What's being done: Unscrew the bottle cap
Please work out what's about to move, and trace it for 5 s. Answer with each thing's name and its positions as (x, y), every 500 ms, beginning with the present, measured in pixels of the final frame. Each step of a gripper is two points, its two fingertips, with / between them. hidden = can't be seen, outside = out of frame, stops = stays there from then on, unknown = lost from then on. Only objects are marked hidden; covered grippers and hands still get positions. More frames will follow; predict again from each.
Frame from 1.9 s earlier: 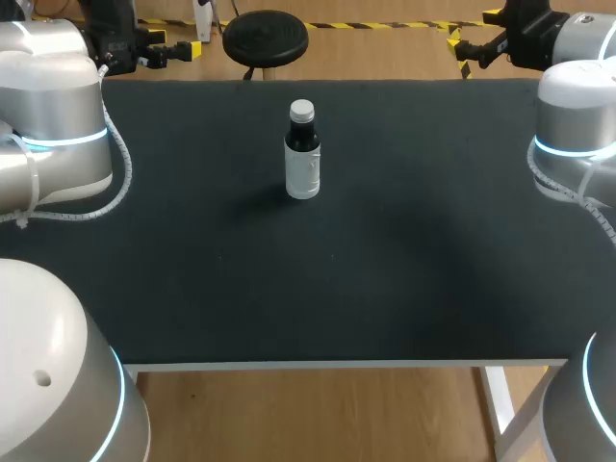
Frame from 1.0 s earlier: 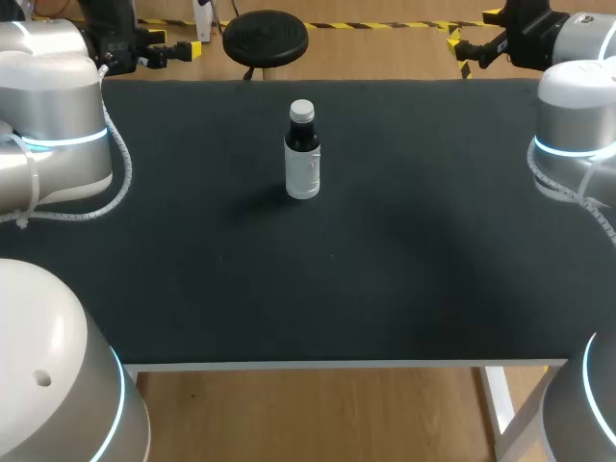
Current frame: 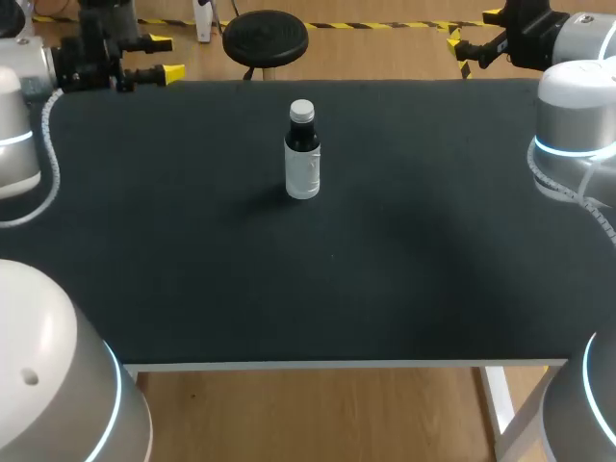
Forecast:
robot's left gripper: (173, 42)/(184, 65) (175, 41)/(182, 64) (198, 56)/(200, 82) (232, 83)/(227, 111) (258, 100)/(249, 129) (278, 107)/(268, 137) (292, 112)/(283, 141) (309, 115)/(299, 145) (314, 116)/(304, 145) (316, 115)/(306, 143) (314, 121)/(307, 139)

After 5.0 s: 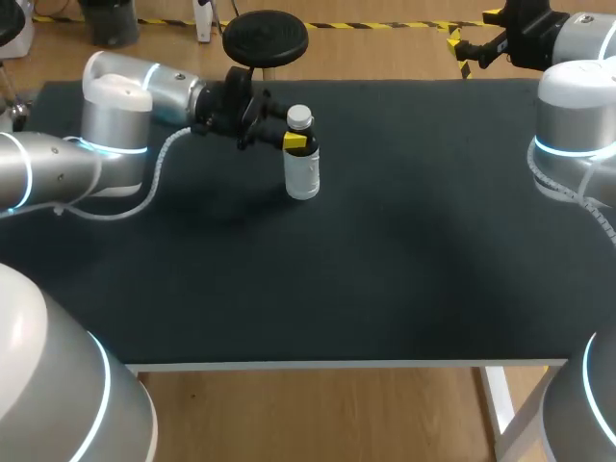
robot's right gripper: (448, 41)/(480, 17) (448, 41)/(480, 17) (448, 41)/(480, 17) (448, 41)/(480, 17) (448, 41)/(480, 17) (448, 41)/(480, 17) (446, 41)/(478, 17) (421, 47)/(442, 20) (393, 60)/(403, 33) (361, 78)/(364, 51) (338, 92)/(339, 65)

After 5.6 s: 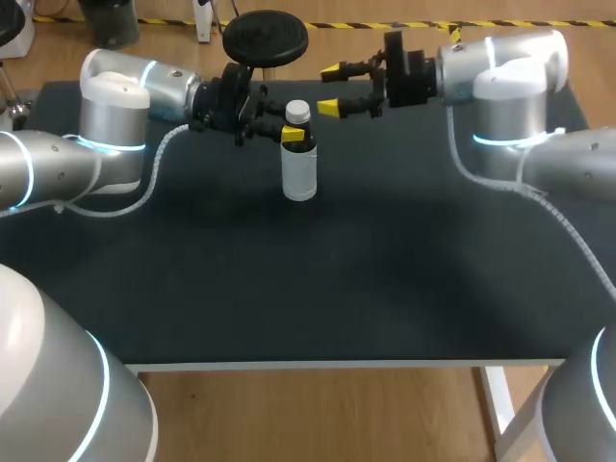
robot's right gripper: (316, 105)/(318, 78) (307, 113)/(309, 85) (298, 121)/(299, 93) (291, 122)/(292, 94) (290, 120)/(292, 92) (290, 117)/(298, 89) (285, 117)/(299, 90) (284, 114)/(296, 93) (285, 113)/(292, 101) (288, 113)/(291, 100) (294, 113)/(291, 99)

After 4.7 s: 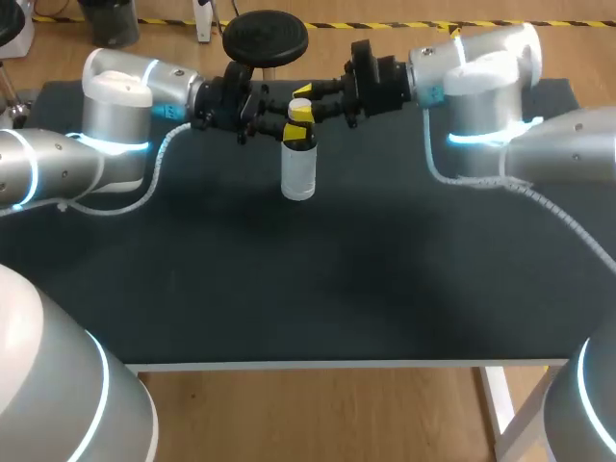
robot's right gripper: (291, 113)/(291, 100) (293, 115)/(289, 101) (293, 118)/(284, 105) (297, 121)/(284, 109) (302, 121)/(286, 111) (302, 121)/(285, 112) (308, 124)/(278, 109) (316, 113)/(279, 92) (321, 93)/(294, 68) (324, 97)/(304, 70) (320, 102)/(306, 76)

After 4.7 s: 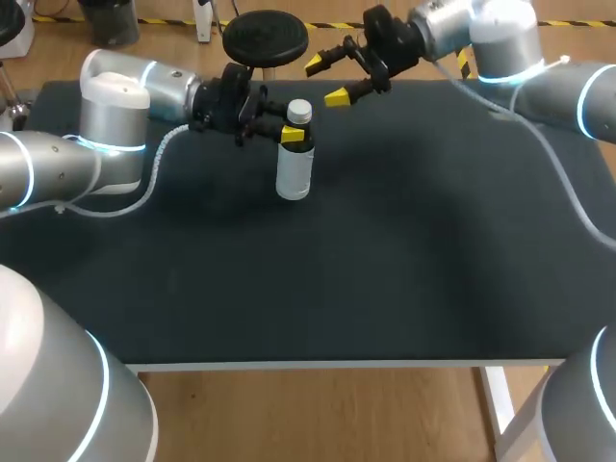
white bottle cap: (299, 111) (299, 111) (299, 111) (299, 111) (299, 111) (300, 109) (299, 108) (297, 108) (298, 106) (311, 90) (354, 104)
robot's right gripper: (323, 101)/(304, 75) (319, 105)/(310, 77) (307, 107)/(313, 77) (294, 112)/(310, 82) (287, 112)/(307, 84) (288, 110)/(299, 92) (286, 109)/(293, 95) (285, 109)/(287, 95) (289, 111)/(285, 97) (303, 93)/(295, 79) (351, 105)/(346, 94)

